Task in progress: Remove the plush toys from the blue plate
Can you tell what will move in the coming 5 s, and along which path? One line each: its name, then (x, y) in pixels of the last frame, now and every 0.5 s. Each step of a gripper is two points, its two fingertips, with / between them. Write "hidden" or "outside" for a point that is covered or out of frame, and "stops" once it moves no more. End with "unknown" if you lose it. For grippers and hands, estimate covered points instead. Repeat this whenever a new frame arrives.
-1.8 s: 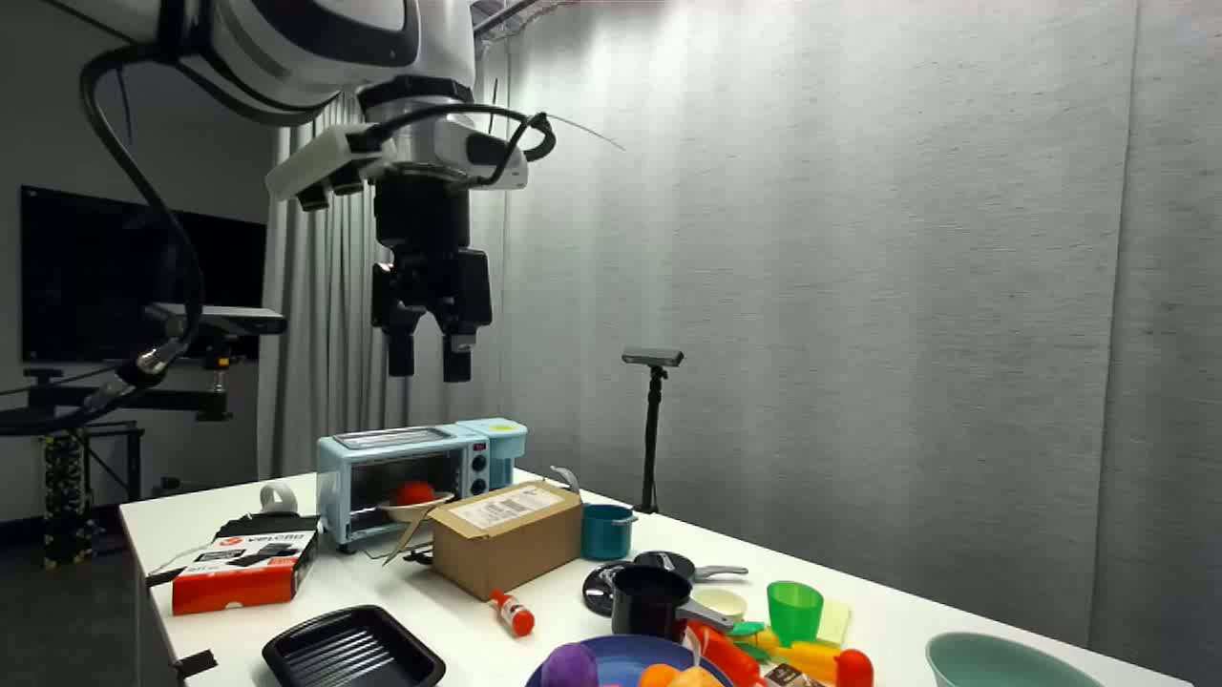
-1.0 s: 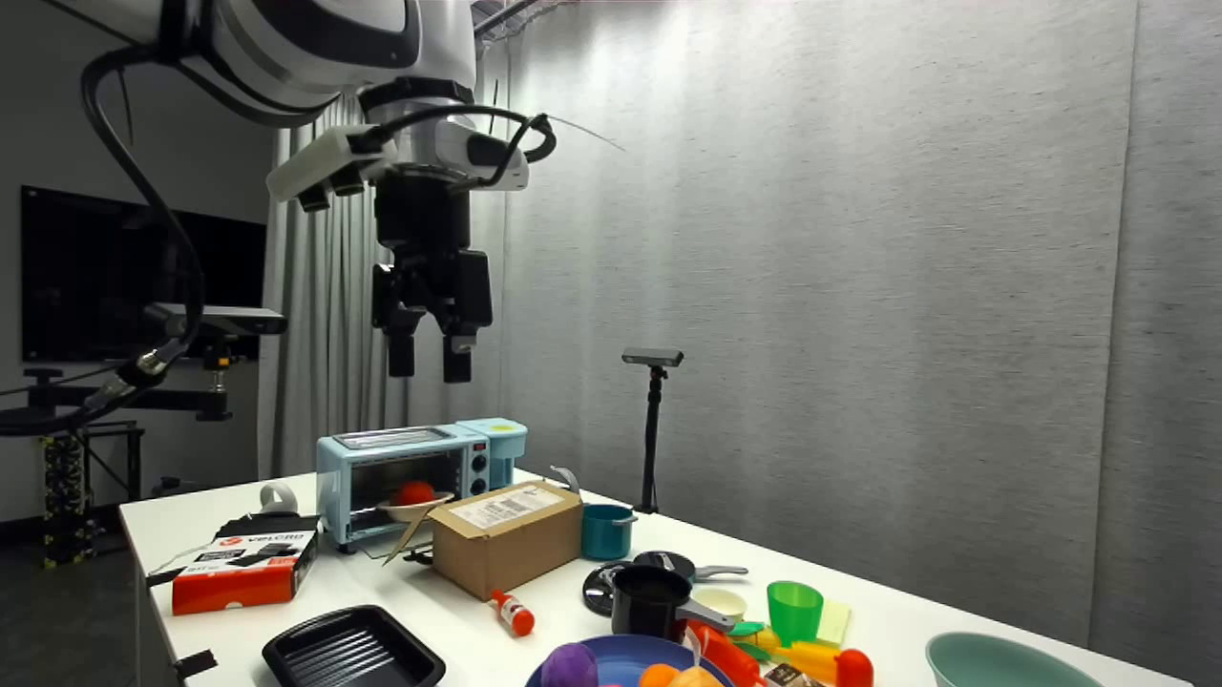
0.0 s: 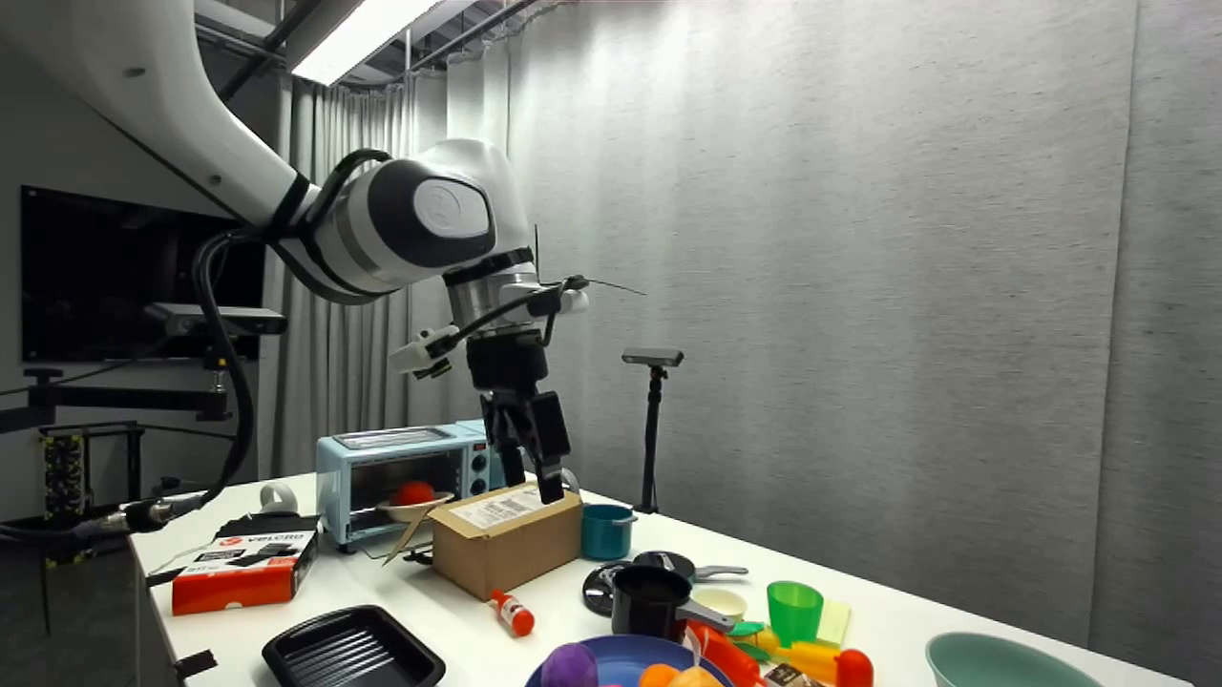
light orange plush toy: (695, 685) (695, 685) (695, 685) (695, 685) (695, 685) (695, 685) hidden hidden (770, 681) (815, 679) hidden
gripper: (554, 498)/(519, 484) (559, 514)/(525, 500) (640, 621)/(597, 595) outside/(648, 652) outside/(654, 650) outside/(662, 650) outside outside (773, 683)/(766, 674) outside outside

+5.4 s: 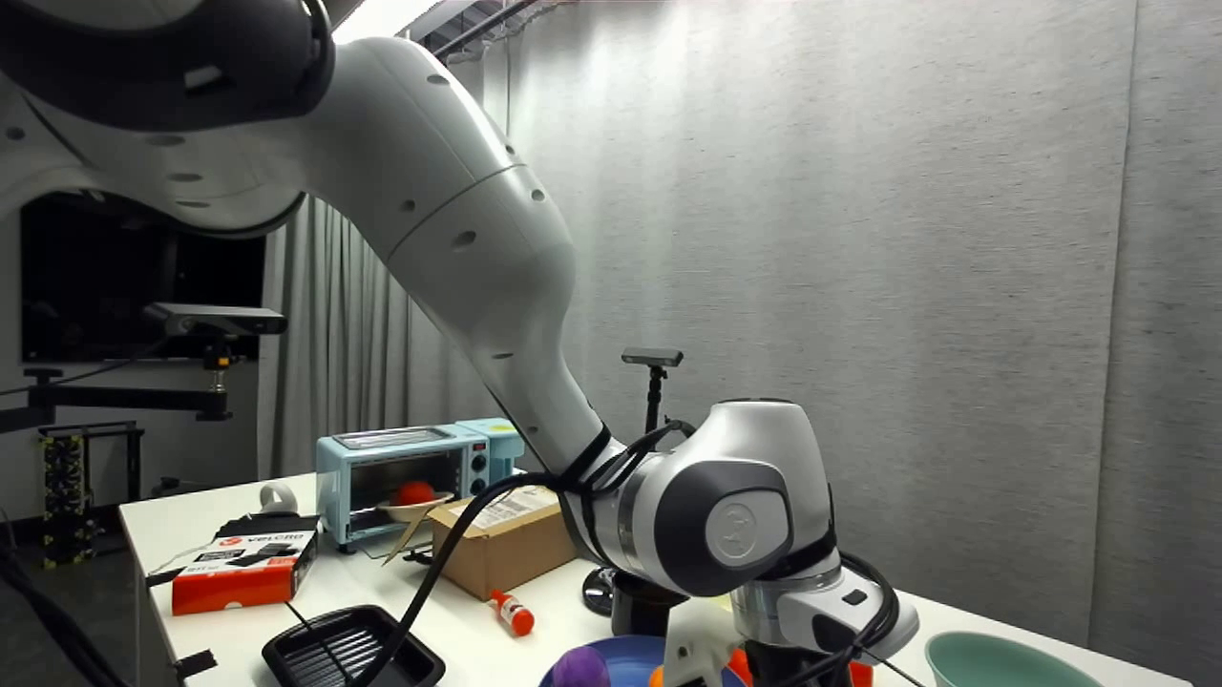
round orange plush toy: (672, 683) (672, 683) (672, 683) (672, 683) (676, 684) (710, 680) (752, 683) hidden hidden hidden hidden
gripper: outside outside outside/(660, 661) outside/(662, 658) outside/(648, 677) outside/(689, 680) outside outside outside outside outside

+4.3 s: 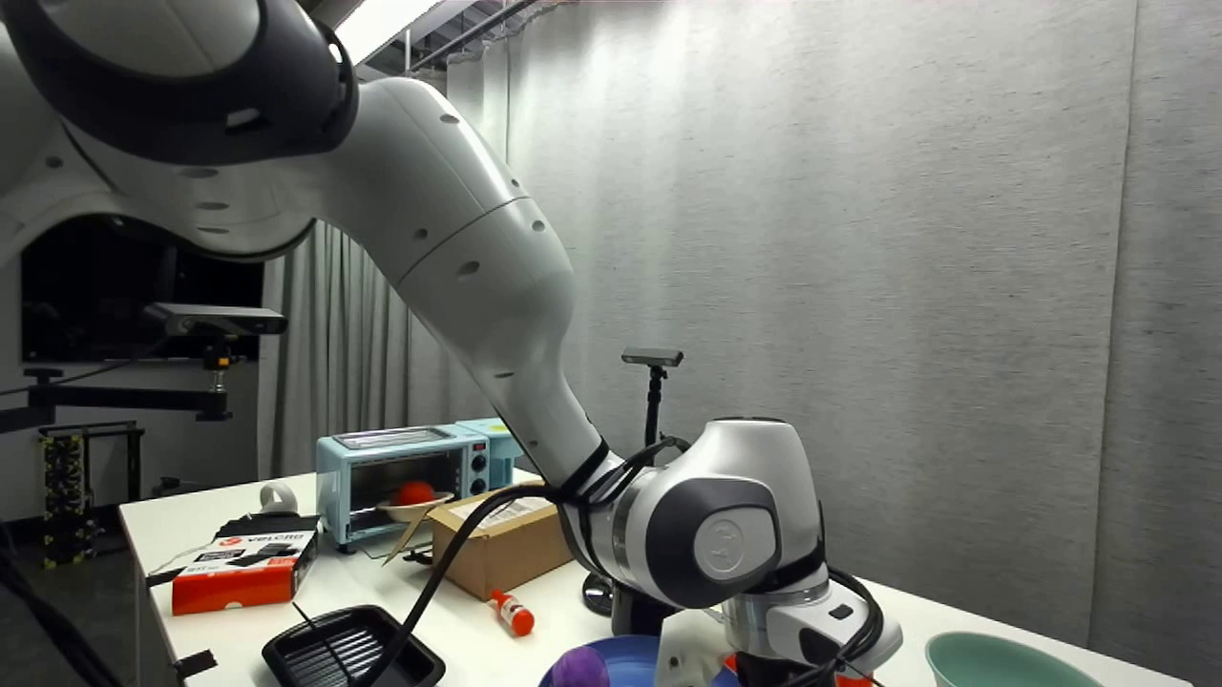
plush watermelon slice: hidden hidden hidden hidden hidden hidden hidden (686, 670) (668, 616) (630, 605) (521, 597)
gripper: outside outside outside/(682, 676) outside outside outside outside (679, 678)/(675, 674) (660, 607)/(656, 605) (647, 620)/(644, 617) (511, 602)/(508, 599)

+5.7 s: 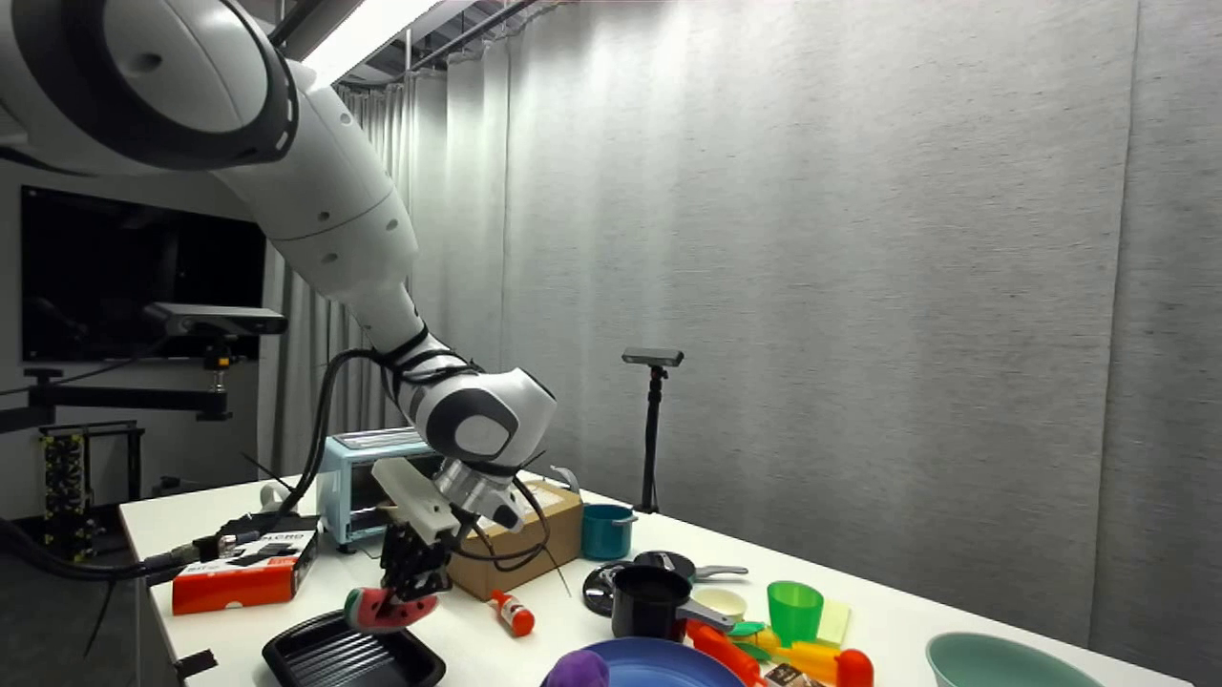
plush watermelon slice: (391, 609) (365, 635) (372, 658) stops
purple plush eggplant: (577, 679) (577, 679) (577, 679) (576, 680) (572, 680) (550, 667) (530, 656) (527, 656) (518, 649) (498, 620) (450, 623)
red plush strawberry: hidden hidden hidden hidden hidden hidden (566, 685) (558, 682) (547, 680) (526, 676) (524, 676)
blue plate: (642, 685) (642, 685) (642, 685) (642, 685) (638, 685) (608, 683) (582, 681) (582, 681) (575, 678) (548, 667) (545, 665)
gripper: (382, 614)/(380, 610) (377, 645)/(362, 622) (513, 605)/(469, 574) (619, 644)/(569, 620) outside/(579, 664) outside/(561, 662) (565, 667)/(537, 623) (549, 665)/(521, 617) (528, 669)/(511, 638) (497, 623)/(489, 614) (416, 581)/(410, 577)

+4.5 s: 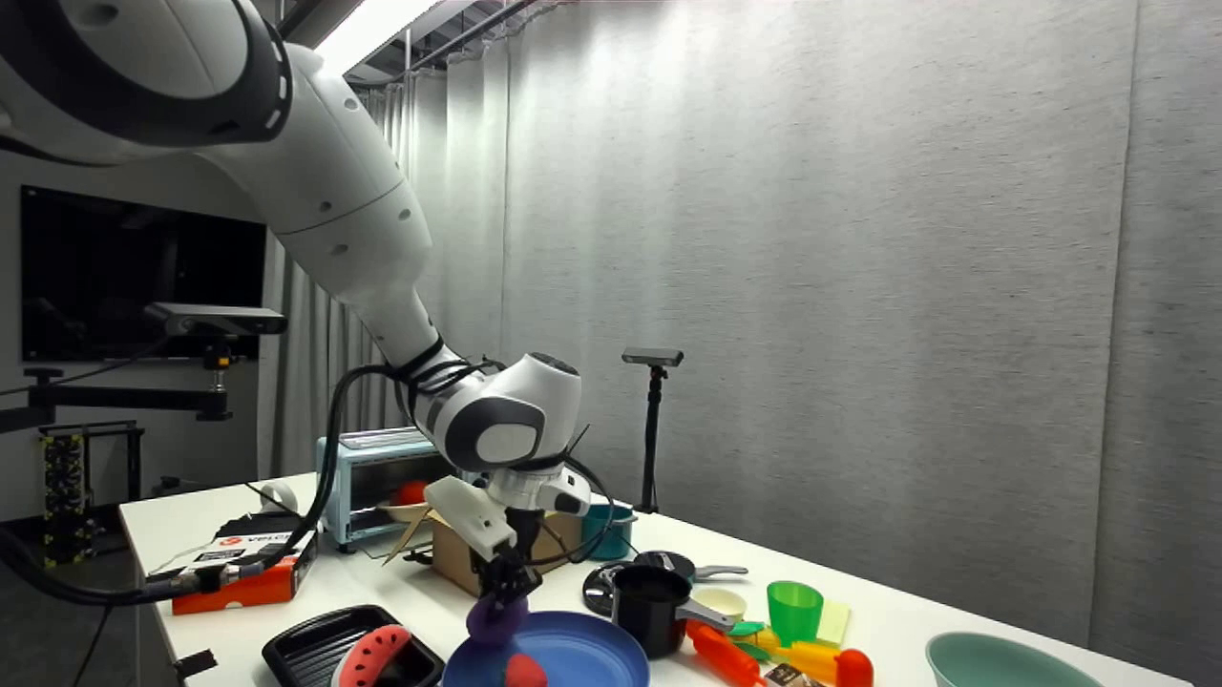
purple plush eggplant: (496, 618) (447, 623) (397, 628) (352, 631) (331, 628) stops
red plush strawberry: (525, 676) (524, 676) (524, 676) (523, 676) (523, 676) (523, 676) (515, 673) (512, 668) (512, 666) (514, 663) (515, 649)
gripper: (492, 618)/(485, 610) (411, 582)/(404, 578) (355, 628)/(347, 622) (393, 634)/(360, 605) (496, 613)/(438, 581) (581, 660)/(516, 643) outside/(527, 670) (548, 669)/(495, 644) outside outside/(522, 680) (512, 663)/(468, 625)

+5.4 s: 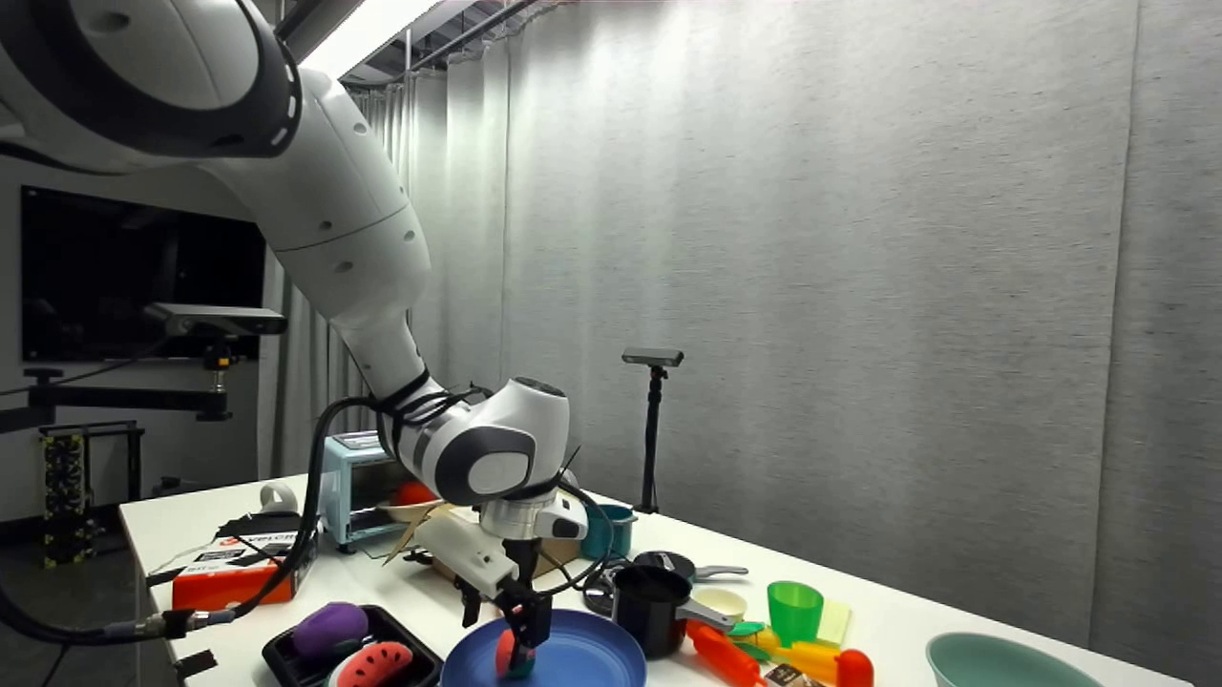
red plush strawberry: (514, 655) (514, 655) (519, 657) (504, 632) (443, 597) (404, 634) (404, 647) (405, 657) stops
gripper: (515, 662)/(471, 626) (538, 660)/(488, 634) (541, 665)/(511, 655) (517, 631)/(508, 629) (442, 587)/(433, 583) (413, 644)/(404, 639) (407, 661)/(393, 653) (456, 643)/(408, 620) (481, 616)/(441, 589) (494, 621)/(482, 613) (518, 633)/(517, 633)

